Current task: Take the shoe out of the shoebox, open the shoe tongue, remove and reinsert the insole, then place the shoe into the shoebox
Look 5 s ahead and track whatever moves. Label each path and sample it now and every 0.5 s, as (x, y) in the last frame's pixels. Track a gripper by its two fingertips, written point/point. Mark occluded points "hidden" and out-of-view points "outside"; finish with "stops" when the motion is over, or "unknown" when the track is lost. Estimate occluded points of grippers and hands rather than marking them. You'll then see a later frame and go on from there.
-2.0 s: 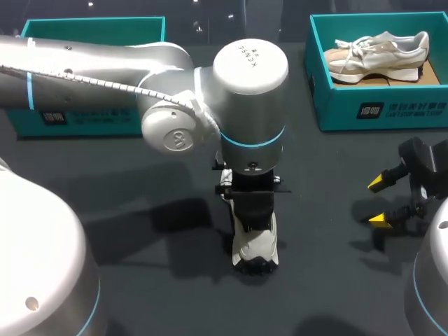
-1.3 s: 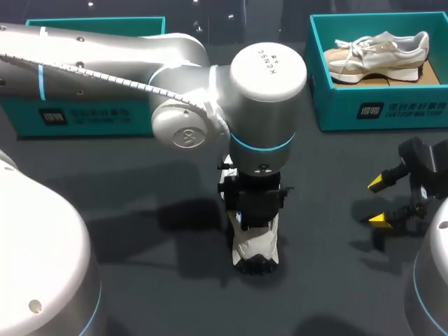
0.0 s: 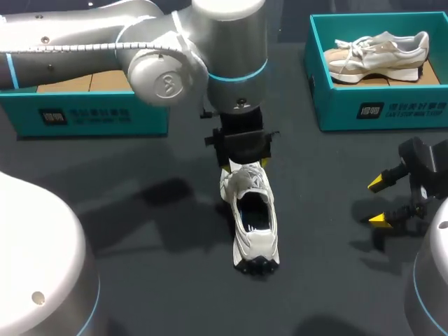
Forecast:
robot's left gripper: (259, 166)/(230, 171) (239, 141)/(226, 144) (254, 164)/(241, 166) (256, 191)/(244, 193) (253, 193)/(240, 195) (261, 189)/(244, 192) (269, 182)/(227, 193) (262, 188)/(226, 210) (267, 201)/(248, 234) (270, 204)/(266, 243) (260, 215)/(267, 255)

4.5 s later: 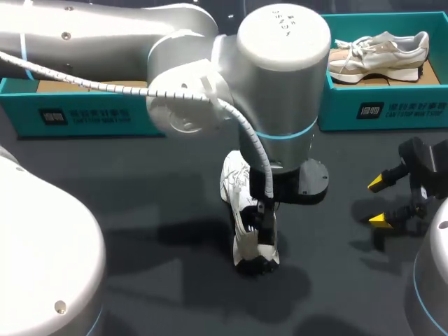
white and black sneaker: (250, 212) (250, 212) (250, 212) (250, 212) (250, 212) (248, 210) (244, 200) (237, 179) (221, 134) (201, 105) (168, 72)
robot's left gripper: (270, 204)/(266, 243) (260, 215)/(267, 255) (255, 229)/(261, 264) (259, 241)/(265, 274) (257, 246)/(263, 274) (258, 257)/(261, 269) (256, 254)/(257, 261) (249, 235)/(249, 242) (221, 180)/(220, 186) (213, 165)/(212, 171) (148, 103)/(147, 108)

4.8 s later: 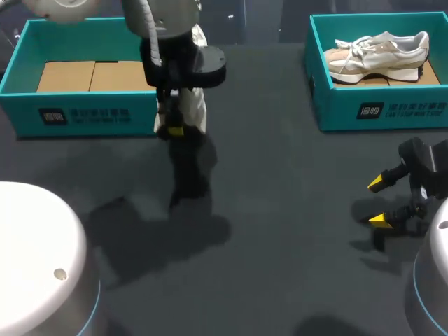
white and black sneaker: (182, 81) (147, 59) (105, 37) (59, 17) (51, 18) (58, 20) (64, 26) (70, 34) (74, 47) (79, 60) (85, 73)
robot's left gripper: (176, 126)/(175, 132) (136, 100)/(135, 105) (92, 64)/(91, 69) (52, 41)/(51, 45) (31, 43)/(28, 46) (23, 43)/(17, 46) (6, 40)/outside (6, 43)/outside (13, 57)/(6, 57) (17, 66)/(11, 65) (29, 81)/(22, 80)

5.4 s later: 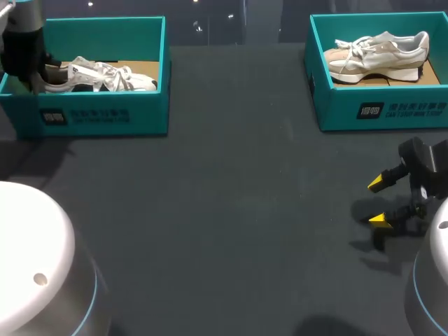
robot's left gripper: (38, 91)/(32, 90) (44, 103)/(38, 101) (50, 105)/(35, 103) (61, 86)/(27, 86) (39, 62)/(3, 63) (19, 53)/outside stops
robot's right gripper: (371, 224)/(370, 194) (371, 224)/(370, 194) (371, 224)/(370, 194) (371, 224)/(370, 194) (371, 224)/(370, 194) (371, 224)/(370, 194) (376, 189)/(385, 164) (390, 131)/(409, 113) (400, 100)/(427, 87) (404, 46)/(437, 40) (402, 31)/(437, 28)

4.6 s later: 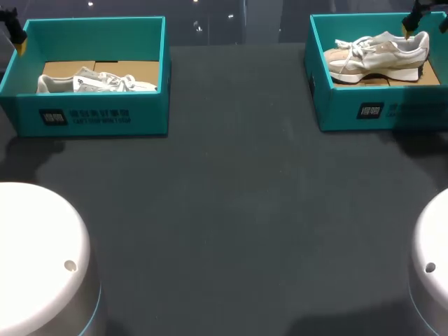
beige and white sneaker: (377, 59) (377, 59) (377, 59) (377, 59) (377, 59) (377, 59) (377, 59) (376, 54) (377, 49) (380, 29) (377, 10)
robot's right gripper: (404, 38)/(437, 32) (401, 30)/(436, 28) (403, 29)/(438, 26) (407, 35)/(440, 33) (412, 44)/(438, 42) (411, 55)/(434, 54) (409, 62)/(428, 62) (414, 61)/(422, 61) (421, 55)/(427, 55) (425, 35)/(431, 35) (433, 1)/(440, 0)

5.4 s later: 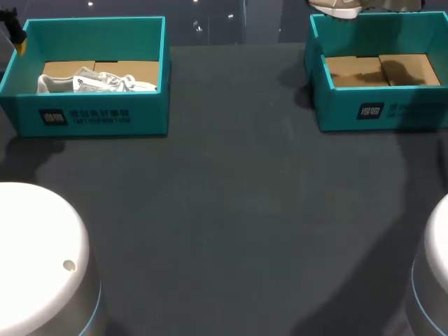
beige and white sneaker: (365, 1) (328, 23) (312, 47) (294, 98) (271, 140) (254, 174) (239, 204) (230, 215) (230, 217) (237, 220) (237, 220)
robot's right gripper: outside (389, 15)/(396, 14) (372, 45)/(380, 43) (369, 72)/(377, 69) (332, 119)/(340, 117) (333, 140)/(342, 138) (307, 185)/(315, 184) (298, 203)/(306, 202) (296, 209)/(303, 209) (301, 217)/(309, 217) (290, 216)/(319, 216)

